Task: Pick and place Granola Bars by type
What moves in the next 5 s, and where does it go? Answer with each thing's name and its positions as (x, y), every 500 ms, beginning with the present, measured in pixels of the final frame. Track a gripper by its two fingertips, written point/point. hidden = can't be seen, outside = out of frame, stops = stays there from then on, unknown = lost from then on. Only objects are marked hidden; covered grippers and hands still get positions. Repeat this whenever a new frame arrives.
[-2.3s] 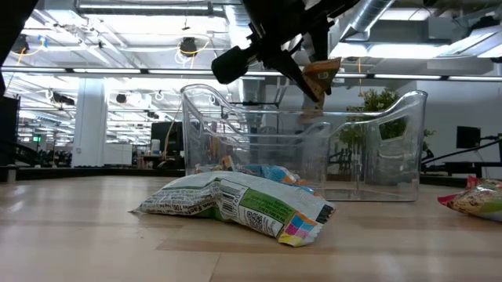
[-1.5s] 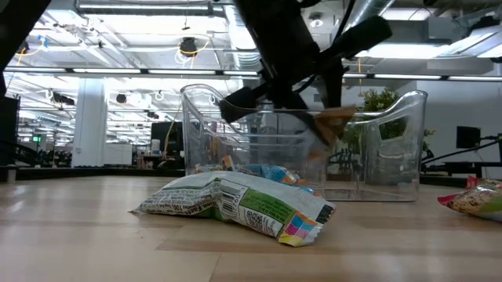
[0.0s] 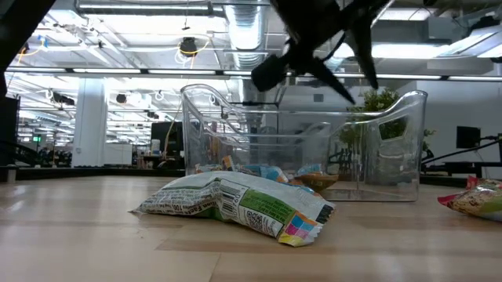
green and white granola bar: (237, 204) (237, 204) (237, 204) (237, 204) (237, 204) (237, 204) (237, 204) (237, 204) (237, 204) (227, 203) (214, 200)
robot's left gripper: (355, 103)/(374, 90) outside outside outside outside (233, 61)/(206, 55) (211, 159)/(185, 169) (261, 150)/(237, 160) (259, 151)/(231, 162) (242, 196)/(214, 213) (227, 206)/(214, 213)

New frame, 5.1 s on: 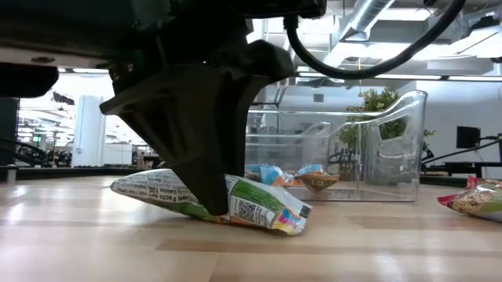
orange and blue granola bar: (315, 179) (299, 179) stops
green and white granola bar: (212, 200) (193, 201) (199, 182) (236, 91) (271, 78) (306, 65) (333, 61) (328, 94) (326, 126) (333, 155) (341, 181)
clear plastic bin: (303, 149) (286, 149) stops
robot's left gripper: (226, 206)/(215, 213) (230, 215)/(227, 219) (234, 201)/(231, 205) (285, 71)/(288, 66) outside (340, 43)/(348, 39) (329, 67)/(335, 64) (317, 92)/(323, 90) (324, 136)/(331, 133) (326, 152)/(333, 150) (320, 155)/(335, 151)

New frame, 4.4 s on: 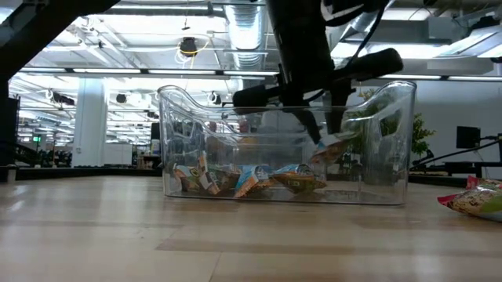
green and white granola bar: (332, 149) (339, 181) (351, 183) (356, 184) stops
robot's left gripper: (324, 152)/(332, 150) (321, 155)/(334, 152) (319, 155)/(338, 151) (329, 150)/(348, 145) (344, 101)/(362, 93) (341, 59)/(358, 49) (325, 19)/(339, 7) outside (265, 6)/outside outside (209, 39)/(211, 33)

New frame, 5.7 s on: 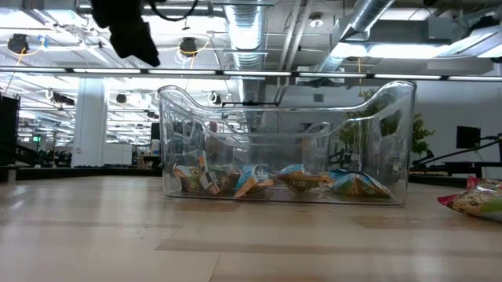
robot's left gripper: (161, 65)/(160, 57) (135, 64)/(127, 57) (126, 55)/(115, 48) (116, 38)/(102, 32) (111, 28)/(98, 21) (119, 38)/(108, 33) (120, 58)/(110, 54) stops

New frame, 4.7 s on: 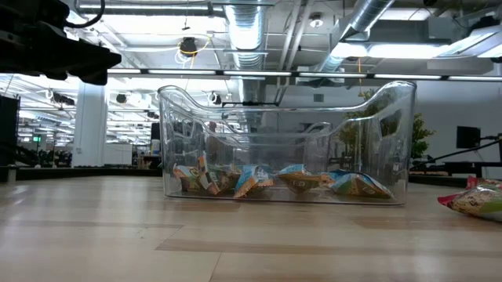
robot's right gripper: outside outside outside outside outside outside (391, 29)/(391, 29) (422, 62)/(422, 62) (449, 94)/(449, 94) (469, 109)/(466, 112) outside

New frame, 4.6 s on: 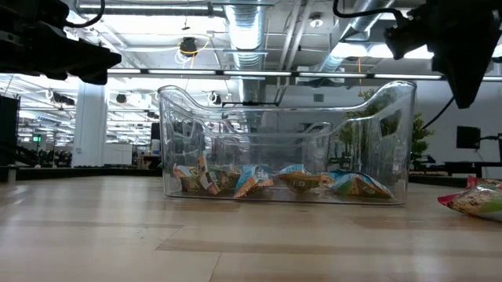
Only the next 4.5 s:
red and blue granola bar: (488, 188) (488, 188) (488, 188) (488, 188) (488, 187) (483, 182) (455, 151) (416, 84) (378, 56) (339, 28)
robot's right gripper: (472, 109)/(469, 112) outside outside outside outside outside (470, 167)/(471, 172) (391, 82)/(393, 91) (330, 10)/(330, 20) (318, 6)/(317, 15)

